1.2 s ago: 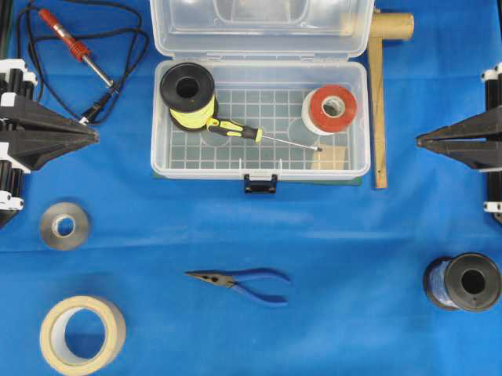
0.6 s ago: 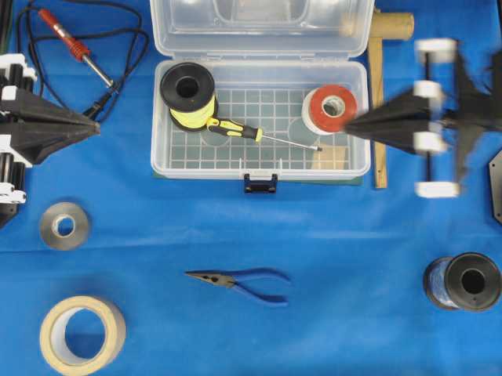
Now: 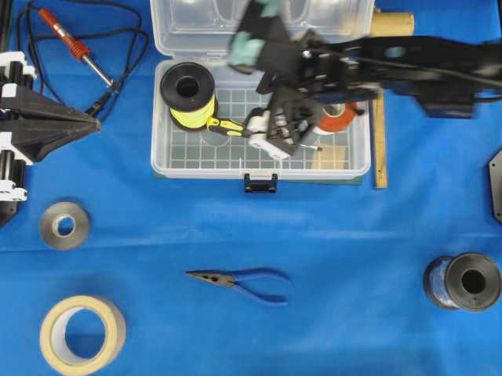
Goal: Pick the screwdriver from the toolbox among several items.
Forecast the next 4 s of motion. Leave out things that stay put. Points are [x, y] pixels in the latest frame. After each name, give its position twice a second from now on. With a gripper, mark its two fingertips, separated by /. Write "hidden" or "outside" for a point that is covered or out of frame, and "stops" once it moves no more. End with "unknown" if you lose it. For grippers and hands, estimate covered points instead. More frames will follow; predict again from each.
yellow and black screwdriver: [261, 135] [261, 135] [267, 133] [281, 129] hidden [247, 247] stops
robot's right gripper: [246, 128]/[268, 89] [239, 148]/[261, 115] [241, 138]/[250, 124] [258, 126]/[269, 109] [236, 245]/[241, 225] [222, 252]/[227, 235] [231, 255]/[244, 211] [311, 217]/[321, 165] [409, 197]/[411, 146]

